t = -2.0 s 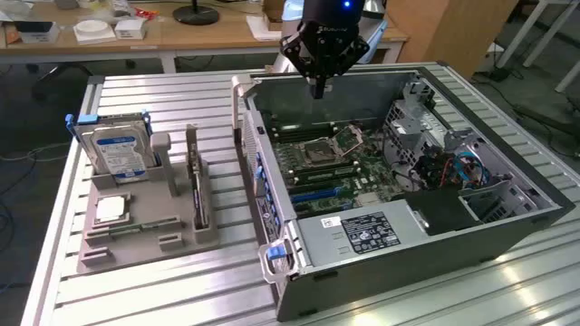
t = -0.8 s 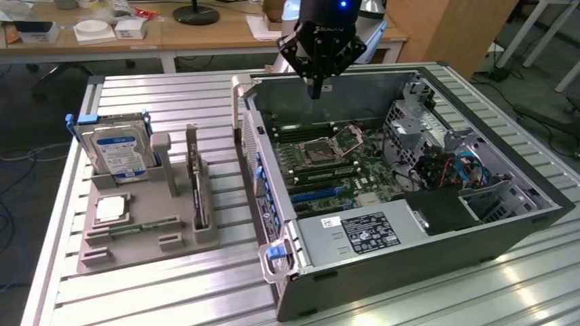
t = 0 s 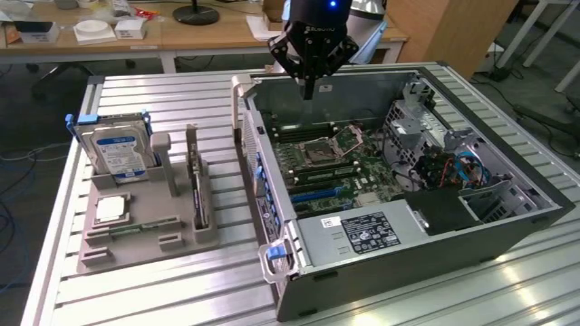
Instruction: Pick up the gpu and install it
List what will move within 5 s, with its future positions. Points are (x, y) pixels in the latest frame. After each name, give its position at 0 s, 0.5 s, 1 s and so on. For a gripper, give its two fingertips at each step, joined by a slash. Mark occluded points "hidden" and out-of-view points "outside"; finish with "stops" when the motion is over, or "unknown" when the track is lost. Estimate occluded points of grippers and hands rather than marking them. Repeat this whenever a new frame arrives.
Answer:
gripper: (304, 98)/(304, 98) (301, 98)/(301, 98) (298, 98)/(297, 98) (293, 99)/(293, 99) (288, 99)/(288, 99) (284, 99)/(284, 100) (280, 100)/(280, 100) (275, 100)/(275, 100) (270, 101)/(270, 101) (266, 101)/(266, 101) (261, 102)/(261, 102)

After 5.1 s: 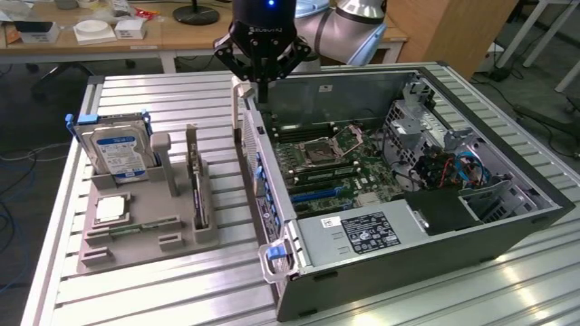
gripper: (260, 102)/(260, 102) (255, 102)/(255, 102) (250, 103)/(250, 103) (244, 103)/(244, 103) (238, 104)/(238, 104) (232, 105)/(232, 105) (226, 105)/(226, 105) (220, 106)/(220, 106) (214, 106)/(214, 106) (208, 107)/(208, 107) (202, 108)/(202, 108)

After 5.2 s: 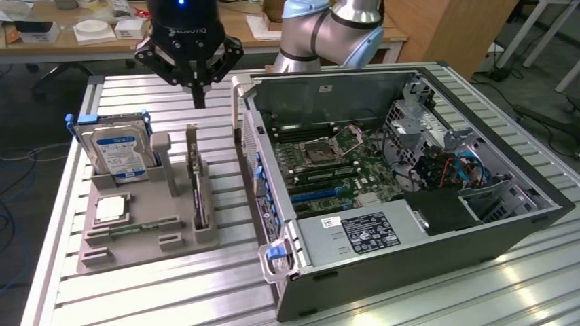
gripper: (199, 108)/(199, 108) (193, 108)/(193, 108) (187, 109)/(187, 109) (180, 110)/(180, 110) (174, 110)/(173, 110) (172, 111)/(172, 111) (172, 111)/(172, 111) (172, 111)/(172, 111) (179, 110)/(165, 111) (186, 109)/(157, 111) (191, 107)/(151, 110)

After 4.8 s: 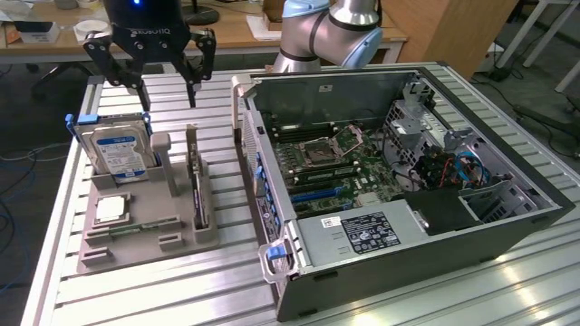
gripper: (189, 108)/(153, 111) (191, 107)/(151, 111) (191, 107)/(151, 112) (192, 110)/(152, 115) (193, 114)/(153, 119) (193, 117)/(155, 122) (194, 120)/(155, 125) (194, 123)/(156, 128) (195, 125)/(157, 131) (195, 128)/(158, 133) (196, 131)/(159, 136)

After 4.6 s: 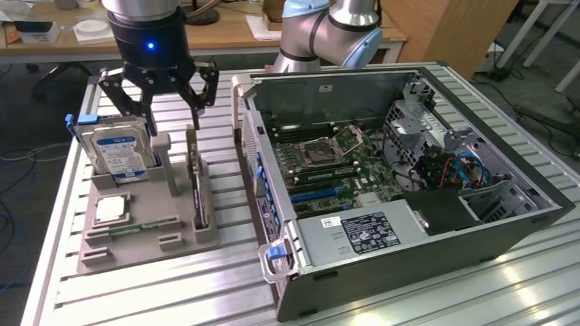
gripper: (195, 128)/(158, 134) (196, 131)/(159, 137) (196, 134)/(160, 139) (198, 135)/(162, 140) (199, 137)/(163, 142) (200, 140)/(164, 145) (201, 142)/(165, 148) (202, 144)/(167, 150) (204, 146)/(169, 151) (205, 149)/(170, 155) (206, 154)/(171, 159)

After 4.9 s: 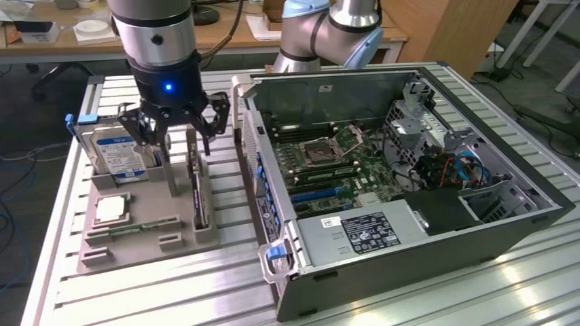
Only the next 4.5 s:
gripper: (206, 153)/(171, 158) (207, 157)/(171, 162) (207, 160)/(172, 166) (207, 162)/(172, 168) (208, 164)/(173, 169) (209, 166)/(174, 171) (209, 167)/(175, 172) (210, 169)/(175, 174) (210, 172)/(176, 177) (210, 175)/(177, 180)

